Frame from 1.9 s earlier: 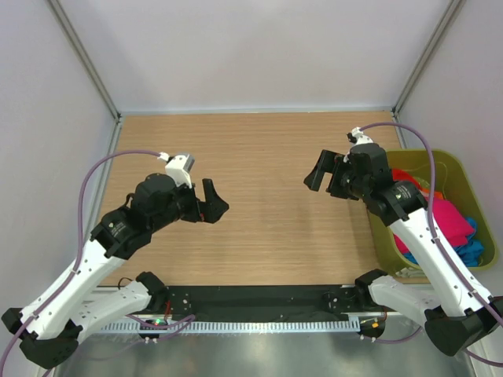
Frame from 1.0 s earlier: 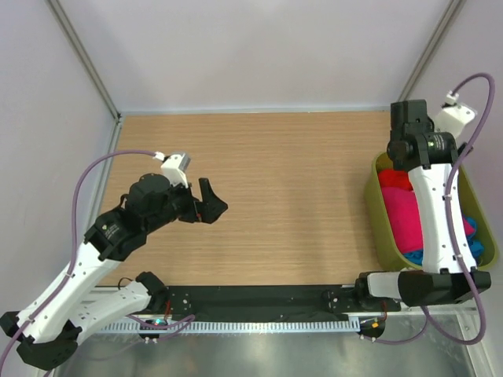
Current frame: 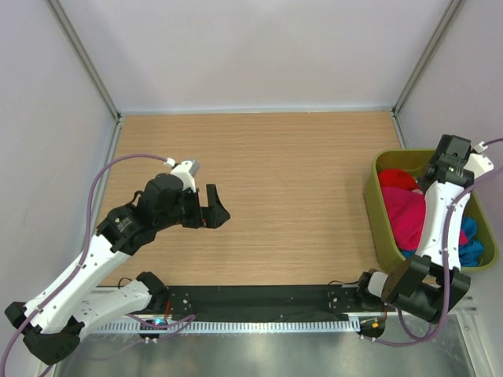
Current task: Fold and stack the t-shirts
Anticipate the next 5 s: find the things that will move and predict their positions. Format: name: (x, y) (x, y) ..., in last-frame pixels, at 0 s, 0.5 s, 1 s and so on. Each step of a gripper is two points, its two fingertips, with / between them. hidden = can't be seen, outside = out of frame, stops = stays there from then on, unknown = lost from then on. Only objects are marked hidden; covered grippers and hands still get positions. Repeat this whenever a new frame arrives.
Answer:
crimson t-shirt: (424, 218) (410, 122) (302, 162) (277, 192) (276, 199) (276, 199) (276, 199) (273, 196) (267, 181) (272, 182) (272, 182)
robot's left gripper: (203, 213)/(229, 214) (203, 209)/(229, 209) (192, 207)/(219, 205) (179, 209)/(206, 201) (207, 199)/(228, 192) (224, 192)/(243, 186) (228, 188)/(234, 187) (214, 174)/(214, 174) (199, 160)/(218, 153) (214, 207)/(232, 200) (230, 190)/(247, 185)
robot's right gripper: (429, 192)/(429, 192) (466, 14)/(466, 14) (312, 119)/(312, 119) (268, 223)/(269, 223) (298, 173)/(316, 175) (300, 158)/(314, 160) (301, 161)/(315, 162) (304, 150)/(304, 150) (289, 148)/(289, 148) (320, 192)/(320, 192) (318, 192)/(318, 192)

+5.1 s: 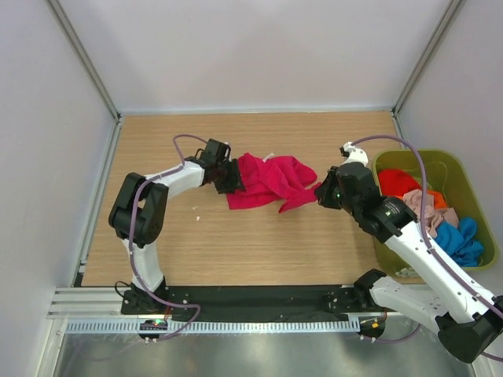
crimson t-shirt: (272, 182) (272, 163) (271, 209) (262, 221) (262, 221) (262, 221) (262, 199) (257, 163) (253, 189) stops
robot's left gripper: (236, 191)/(245, 189) (210, 148)/(210, 148) (184, 177)/(184, 177) (166, 189)/(187, 183) (181, 192)/(199, 191) (161, 200)/(175, 195) (176, 190)/(176, 190) (146, 122)/(146, 122) (172, 218)/(185, 207) (184, 174)/(196, 167) (199, 183)/(209, 179)
robot's right gripper: (317, 191)/(317, 191) (346, 130)/(346, 130) (350, 144)/(350, 144) (329, 207)/(329, 207) (319, 202)/(319, 202) (314, 201)/(314, 201) (316, 186)/(316, 186) (369, 91)/(369, 91) (342, 195)/(342, 195) (336, 195)/(336, 195) (331, 192)/(331, 192)

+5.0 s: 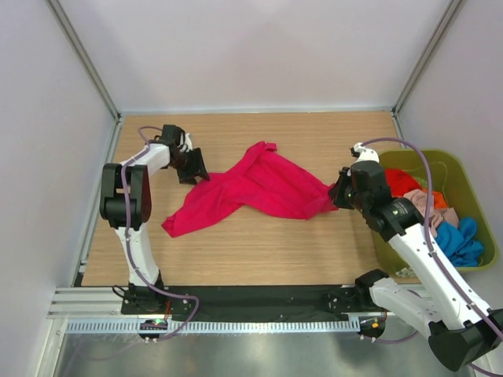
robot's left gripper: (199, 183)/(209, 179) (206, 174)/(206, 174) (210, 190)/(210, 190) (204, 199)/(219, 198) (202, 213)/(215, 211) (210, 205)/(221, 205) (213, 208)/(219, 209) (214, 212)/(221, 214) (218, 210)/(218, 210) (198, 185)/(198, 185) (205, 206)/(214, 208)
robot's right gripper: (331, 192)/(331, 192) (331, 192)/(331, 192) (338, 190)/(338, 190) (338, 190)/(338, 190) (334, 188)/(334, 188) (334, 187)/(334, 187) (334, 187)/(334, 187) (333, 187)/(333, 187) (334, 187)/(334, 187) (339, 160)/(339, 160) (338, 162)/(338, 162)

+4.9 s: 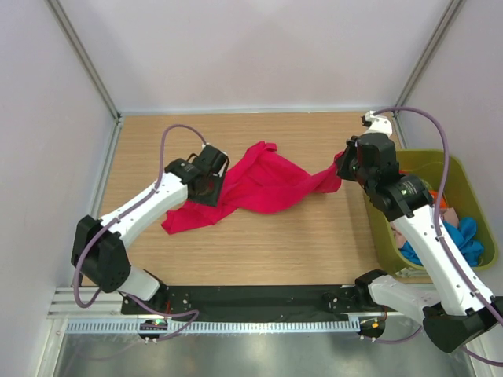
crimson t-shirt: (253, 188) (253, 188) (253, 188) (254, 185) (261, 163) (290, 164) (265, 192) (285, 157) (287, 208) (261, 205) (243, 183)
robot's left gripper: (204, 202)/(213, 204) (207, 213)/(214, 215) (204, 210)/(211, 213) (207, 208)/(207, 208) (147, 140)/(147, 140) (86, 127)/(86, 127) (143, 113)/(143, 113) (84, 135)/(84, 135) (116, 137)/(116, 137) (154, 140)/(154, 140) (154, 126)/(154, 126)
robot's right gripper: (339, 160)/(339, 160) (339, 163)/(339, 163) (337, 167)/(337, 167) (338, 167)/(339, 167) (379, 114)/(379, 114) (437, 97)/(437, 97) (362, 76)/(362, 76) (449, 123)/(449, 123) (465, 107)/(465, 107) (318, 96)/(318, 96) (302, 95)/(302, 94)

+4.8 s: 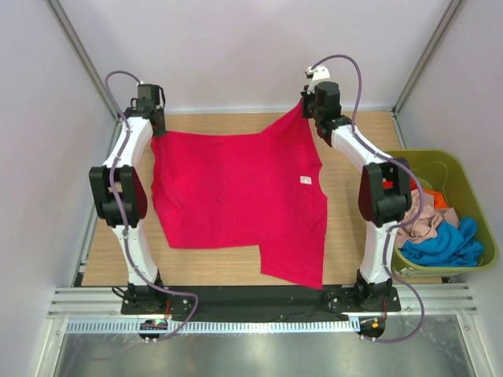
crimson t-shirt: (245, 192) (237, 165) (259, 130) (262, 206) (256, 208) (241, 182) (238, 176) (258, 148) (275, 139) (274, 204) (251, 205)
robot's left gripper: (157, 134)/(157, 134) (137, 107)/(137, 107) (73, 117)/(73, 117) (97, 137)/(97, 137) (157, 138)/(157, 138) (160, 127)/(160, 127) (145, 125)/(145, 125) (125, 106)/(125, 106) (84, 121)/(84, 121) (79, 128)/(79, 128) (148, 138)/(148, 138)
robot's right gripper: (303, 103)/(303, 103) (310, 73)/(310, 73) (410, 75)/(410, 75) (423, 103)/(424, 103) (312, 91)/(312, 91) (300, 102)/(300, 102) (301, 90)/(301, 90) (329, 54)/(329, 54) (431, 79)/(432, 79) (446, 73)/(446, 73) (313, 102)/(314, 102)

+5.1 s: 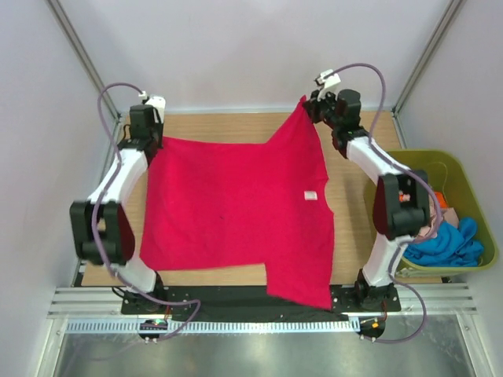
crimson t-shirt: (245, 206) (234, 178) (234, 180) (234, 186) (234, 191) stops
robot's left gripper: (151, 138)/(151, 138) (154, 123)/(154, 123) (149, 137)/(149, 137) (144, 148)/(144, 148) (141, 168)/(141, 168) (138, 173)/(138, 173) (135, 175)/(141, 176) (152, 163)/(159, 162) (151, 172)/(157, 170) (160, 166)/(168, 164) (181, 158)/(191, 155)
robot's right gripper: (305, 103)/(305, 103) (301, 98)/(301, 98) (303, 107)/(303, 107) (308, 113)/(308, 113) (307, 140)/(307, 140) (310, 150)/(310, 150) (308, 156)/(312, 154) (307, 139)/(312, 138) (298, 159)/(303, 158) (291, 176)/(296, 174) (285, 180)/(293, 177)

